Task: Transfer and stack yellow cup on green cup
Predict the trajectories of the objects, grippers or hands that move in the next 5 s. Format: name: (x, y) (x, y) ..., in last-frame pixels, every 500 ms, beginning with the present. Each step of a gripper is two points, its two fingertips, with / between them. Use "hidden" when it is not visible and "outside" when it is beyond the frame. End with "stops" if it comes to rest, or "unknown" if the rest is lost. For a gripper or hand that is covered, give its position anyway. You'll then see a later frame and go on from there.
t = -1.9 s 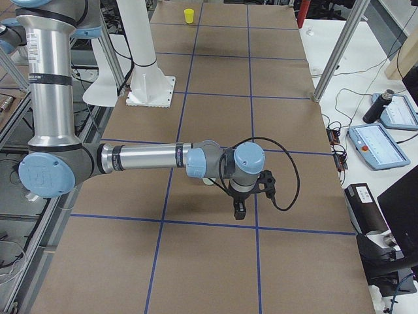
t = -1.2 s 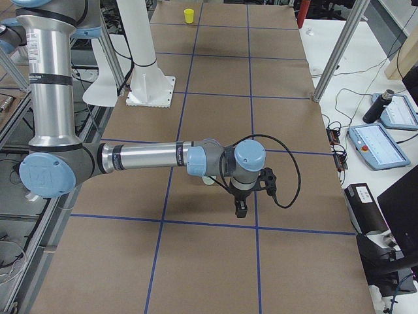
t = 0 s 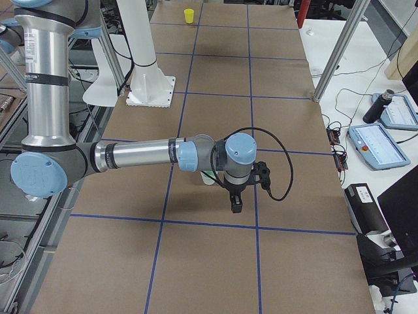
robot's left gripper: outside/(245, 3) outside/(252, 7) outside/(240, 3) (221, 0)/(228, 8) (206, 6)/(216, 13) (194, 11)/(206, 16) (192, 18)/(203, 22) (186, 17)/(197, 20) (183, 14)/(194, 16) stops
robot's right gripper: (230, 186)/(234, 208) (231, 187)/(234, 210) (231, 186)/(235, 208) (225, 186)/(228, 209) (220, 188)/(222, 211) (221, 185)/(223, 208) (223, 183)/(226, 205) (225, 181)/(228, 204) stops

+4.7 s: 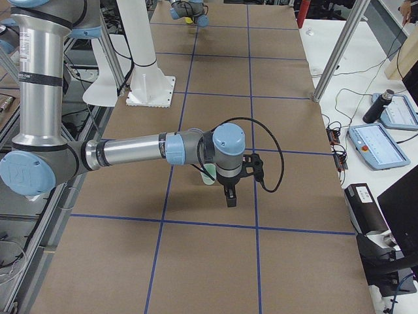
yellow cup: (189, 16) hidden hidden hidden hidden hidden hidden hidden hidden (208, 2) (218, 6)
robot's left gripper: (183, 14)/(194, 15) (183, 15)/(193, 16) (184, 16)/(194, 17) (183, 17)/(193, 17) (182, 17)/(192, 17) (180, 17)/(190, 17) (180, 15)/(189, 15) (180, 12)/(187, 12) (180, 3)/(187, 5) outside/(200, 1) (213, 0)/(221, 4)

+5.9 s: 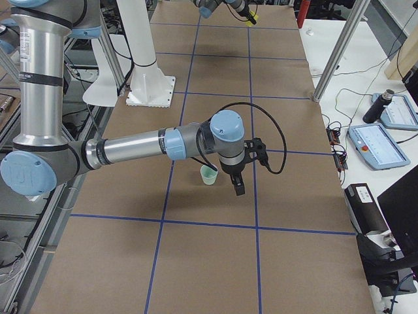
yellow cup: (251, 18) (250, 27) (249, 37) (245, 43) (238, 49) (231, 57) (226, 57) (222, 56) (219, 58) stops
robot's left gripper: (248, 19)/(253, 24) (254, 30)/(256, 35) (251, 41)/(248, 46) (248, 47)/(242, 51) (238, 56)/(230, 57) (233, 64)/(225, 64) (230, 66)/(221, 66) (228, 66)/(218, 66) (220, 70)/(210, 69) (219, 73)/(209, 71) (219, 74)/(209, 73)
robot's right gripper: (232, 170)/(239, 191) (231, 164)/(239, 186) (236, 156)/(243, 178) (245, 153)/(254, 173) (251, 137)/(258, 156) (250, 97)/(255, 114) (242, 77)/(244, 92) (234, 67)/(236, 82) (230, 63)/(232, 79) (227, 63)/(229, 78) (224, 63)/(226, 78)

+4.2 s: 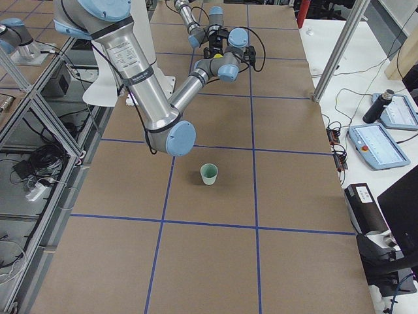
robot's right gripper: (229, 63)/(231, 78) (226, 63)/(228, 78) (223, 64)/(224, 78) (220, 66)/(221, 78) (218, 67)/(218, 76) (218, 70)/(218, 76) (218, 70)/(218, 76) (218, 72)/(218, 74) stops

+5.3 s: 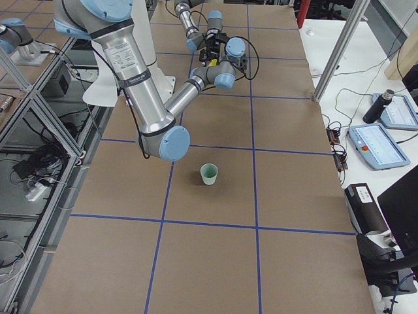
yellow cup: (214, 65) (213, 66) (212, 70) hidden hidden hidden (255, 126) (240, 144) (229, 152) (219, 156) (216, 158)
robot's left gripper: (217, 76)/(203, 72) (216, 75)/(203, 71) (217, 75)/(204, 70) (218, 74)/(205, 70) (224, 71)/(211, 67) (242, 59)/(233, 58) (257, 48)/(250, 51) (263, 41)/(260, 47) (265, 38)/(263, 44) stops
robot's right gripper: (217, 74)/(217, 74) (216, 74)/(217, 75) (214, 78)/(214, 79) (215, 82)/(215, 83) (230, 87)/(230, 88) (251, 95)/(251, 96) (261, 121)/(261, 122) (246, 150)/(247, 151) (230, 152)/(230, 152) (221, 157)/(222, 158) (223, 162)/(223, 162)

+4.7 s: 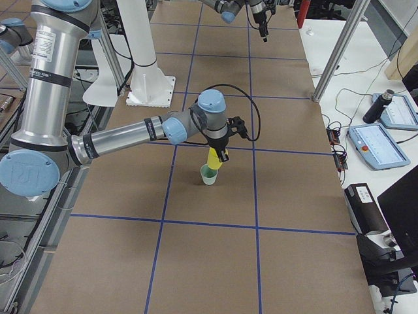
yellow cup: (216, 158) (216, 158) (215, 159) (213, 161) (212, 164) (211, 165) (211, 165) (209, 170) stops
robot's left gripper: (265, 36)/(263, 43) (261, 36)/(260, 43) (259, 34)/(258, 42) (259, 34)/(258, 41) (260, 33)/(258, 41) (260, 33)/(258, 41) (260, 33)/(258, 41) (260, 33)/(258, 41) (262, 26)/(260, 33) (265, 4)/(261, 13) outside/(253, 2)
robot's right gripper: (222, 160)/(222, 160) (223, 161)/(223, 162) (222, 161)/(222, 161) (220, 163)/(220, 163) (219, 165)/(219, 165) (218, 165)/(219, 166) (218, 166)/(218, 166) (216, 162)/(220, 171) (215, 158)/(223, 175) (224, 163)/(231, 180) (230, 173)/(236, 192)

